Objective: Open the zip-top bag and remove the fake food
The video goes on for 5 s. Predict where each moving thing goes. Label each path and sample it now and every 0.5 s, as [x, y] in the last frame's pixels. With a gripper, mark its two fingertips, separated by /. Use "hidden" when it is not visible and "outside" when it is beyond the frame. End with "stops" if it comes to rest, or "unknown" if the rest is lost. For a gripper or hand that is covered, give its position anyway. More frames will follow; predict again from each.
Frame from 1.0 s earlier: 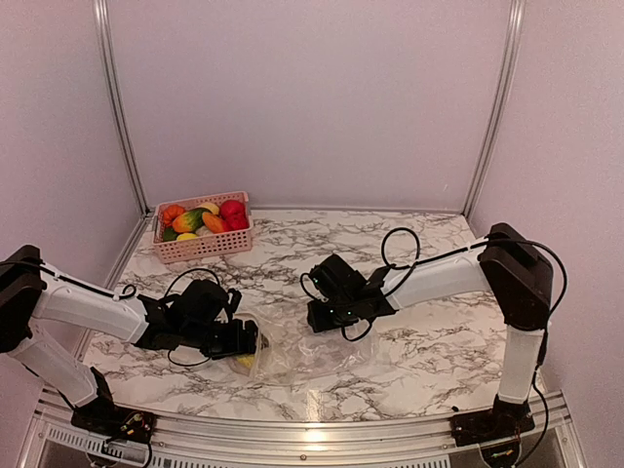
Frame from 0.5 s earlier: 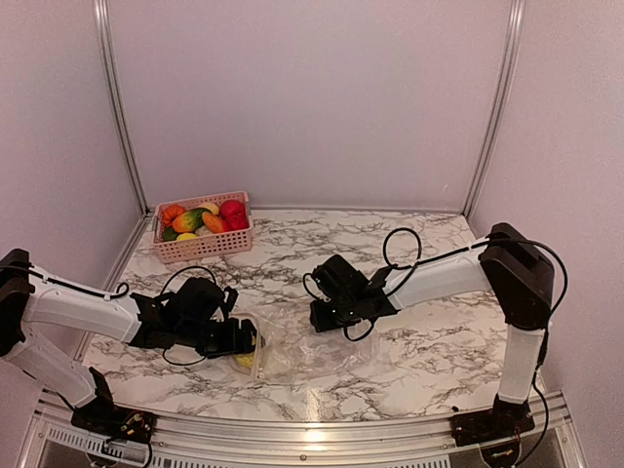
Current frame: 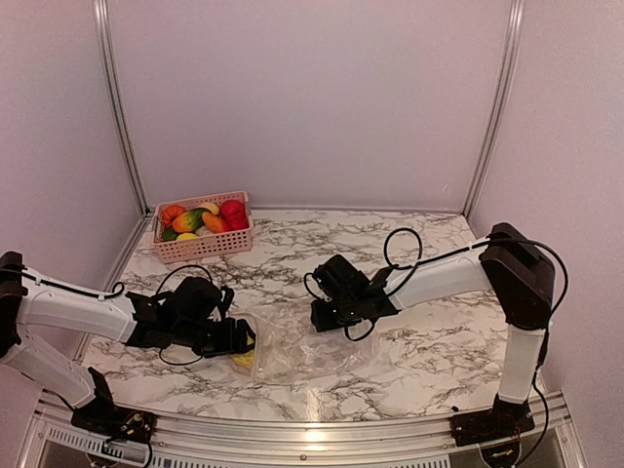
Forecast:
yellow fake pear: [242, 352] [230, 337] [216, 291] [194, 252] [172, 223] [164, 226] [160, 227] [164, 230] [165, 231] [165, 231] hidden
robot's left gripper: [235, 346]/[259, 342] [219, 330]/[243, 325] [199, 284]/[223, 275] [183, 223]/[206, 211] [157, 224]/[177, 210] [145, 214]/[166, 203] [143, 224]/[165, 218] [146, 225]/[173, 220] [143, 215]/[174, 206] [155, 211]/[188, 198] [198, 236]/[231, 228]
robot's right gripper: [314, 319]/[329, 317] [314, 319]/[329, 316] [309, 302]/[328, 298] [298, 279]/[337, 272] [319, 273]/[359, 268] [328, 275]/[368, 271] [329, 275]/[370, 271] [329, 275]/[370, 271] [330, 274]/[370, 271] [333, 272]/[373, 269] [347, 269]/[386, 270]

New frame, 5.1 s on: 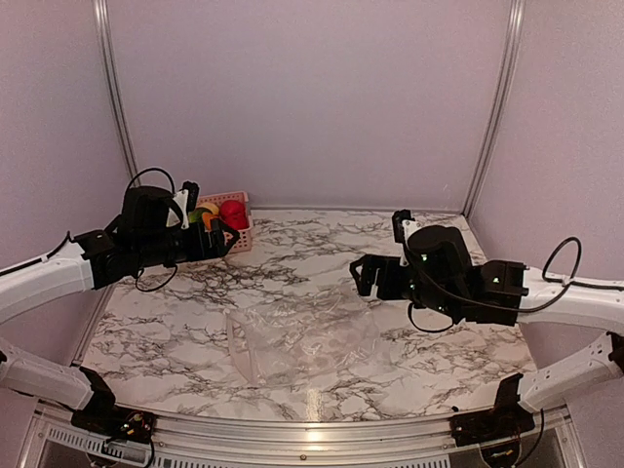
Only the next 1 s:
robot's left gripper: [204, 241]/[237, 234] [224, 250]/[255, 246] [221, 246]/[252, 241]
robot's right gripper: [351, 267]/[390, 269] [367, 255]/[403, 262] [374, 253]/[409, 261]

